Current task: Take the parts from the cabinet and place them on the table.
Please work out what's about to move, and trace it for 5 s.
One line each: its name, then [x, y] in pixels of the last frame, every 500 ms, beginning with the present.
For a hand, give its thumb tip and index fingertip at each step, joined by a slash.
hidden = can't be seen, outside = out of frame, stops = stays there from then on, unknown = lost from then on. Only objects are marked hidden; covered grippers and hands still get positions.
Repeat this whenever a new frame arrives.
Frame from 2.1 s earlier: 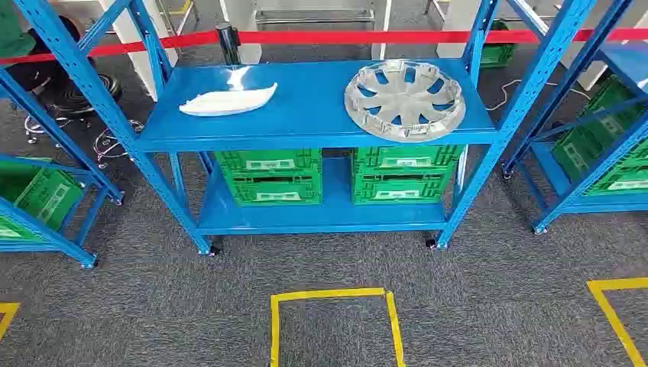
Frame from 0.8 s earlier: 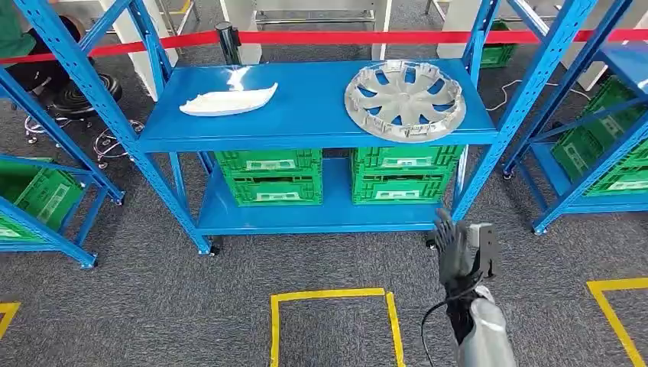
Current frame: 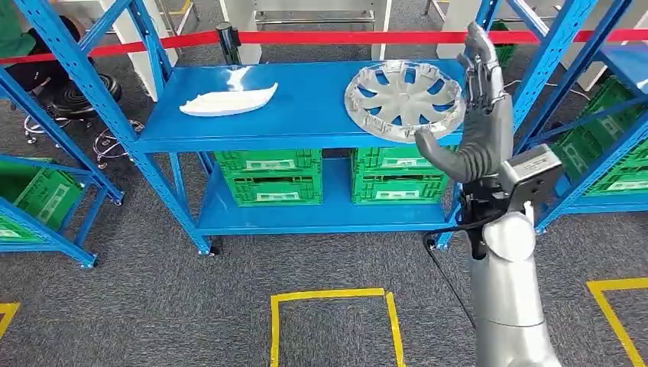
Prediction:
silver plastic hubcap: [405, 100] [404, 103] [402, 105] [395, 105] [397, 111] [403, 115] [388, 119] [409, 137] [401, 150] [414, 158] [417, 159]
right robot hand: [419, 133]/[473, 24] [414, 138]/[467, 30] [408, 144]/[462, 36] [433, 145]/[469, 35] [442, 143]/[468, 35] [448, 143]/[471, 33] [446, 143]/[465, 31] [447, 144]/[463, 30] [446, 153]/[459, 40] [438, 146]/[449, 36] [418, 144]/[419, 56]

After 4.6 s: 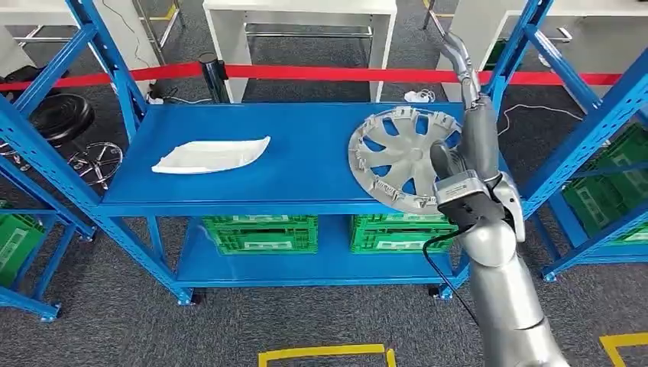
right robot hand: [436, 144]/[447, 34] [413, 144]/[413, 62] [390, 144]/[379, 89] [384, 165]/[372, 111] [377, 188]/[363, 133] [375, 197]/[358, 144] [376, 190]/[360, 141] [392, 196]/[380, 150] [401, 204]/[391, 161] [408, 212]/[398, 173] [409, 214]/[399, 175]

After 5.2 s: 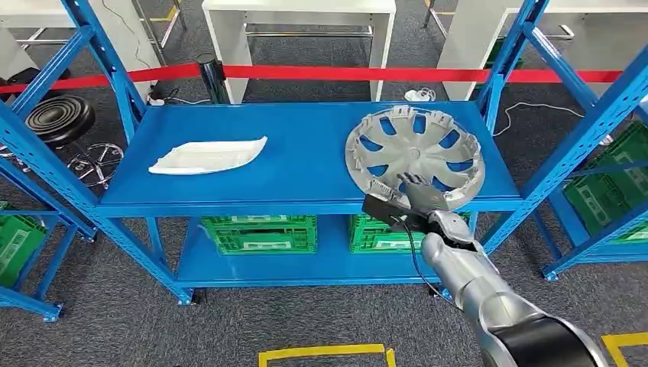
right robot hand: [409, 214]/[398, 175] [412, 209]/[405, 183] [413, 206]/[407, 181] [414, 194]/[411, 170] [407, 178]/[408, 146] [400, 167]/[399, 130] [405, 169]/[405, 132] [408, 172]/[410, 137] stops

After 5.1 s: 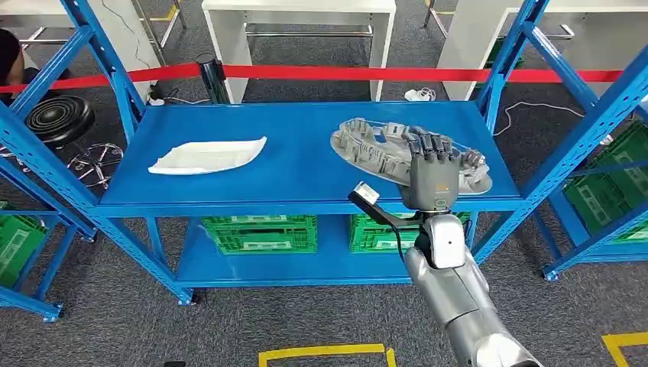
silver plastic hubcap: [411, 157] [389, 156] [357, 158] [354, 154] [360, 148] [362, 146] [360, 145] [360, 145] [381, 131] [437, 94] [454, 99]
right robot hand: [405, 176]/[411, 136] [381, 183]/[410, 120] [375, 187]/[410, 122] [390, 181]/[404, 144] [393, 181]/[403, 152] [394, 180]/[402, 155] [393, 180]/[401, 156] [393, 181]/[402, 157] [420, 188]/[434, 172] [480, 203]/[507, 190] [493, 217]/[525, 205]

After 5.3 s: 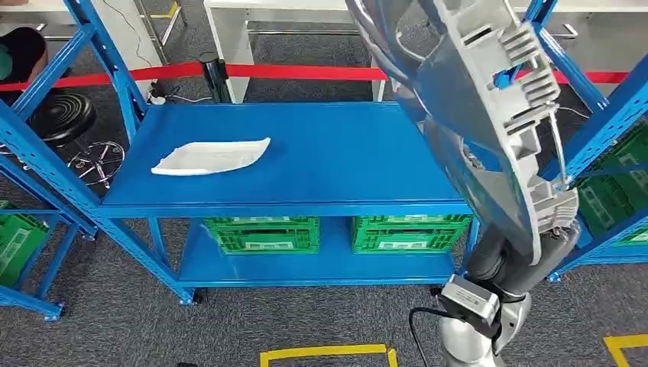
silver plastic hubcap: [464, 101] [469, 113] [467, 122] [454, 119] [435, 121] [412, 117] [404, 116] [400, 116] [407, 117] [415, 112] [417, 119]
right robot hand: [500, 225]/[537, 215] [506, 236]/[545, 228] [507, 248]/[548, 239] [497, 247]/[536, 236] [484, 249]/[523, 236] [470, 247]/[507, 232] [465, 245]/[502, 230] [463, 244]/[498, 229] [468, 245]/[505, 231] [472, 241]/[508, 229] [475, 249]/[512, 237]

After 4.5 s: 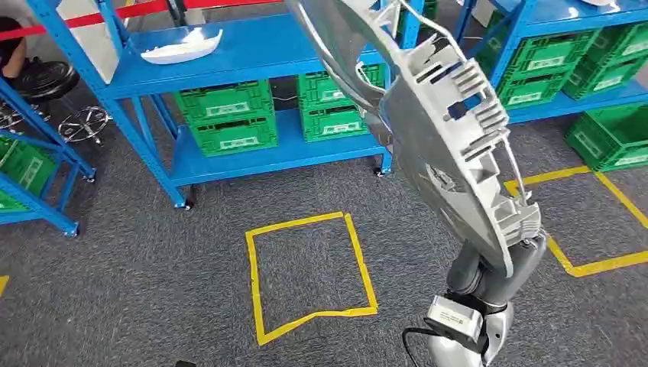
silver plastic hubcap: [415, 112] [417, 119] [418, 124] [425, 129] [443, 133] [452, 134] [462, 132] [482, 131] [506, 132] [511, 129] [506, 123]
right robot hand: [472, 241]/[508, 229] [475, 249]/[512, 237] [477, 255]/[514, 242] [481, 259]/[519, 246] [491, 261]/[530, 250] [495, 261]/[533, 250] [499, 257]/[538, 247] [512, 258]/[551, 248] [527, 259]/[567, 249] [533, 255]/[572, 246] [529, 250]/[567, 240]

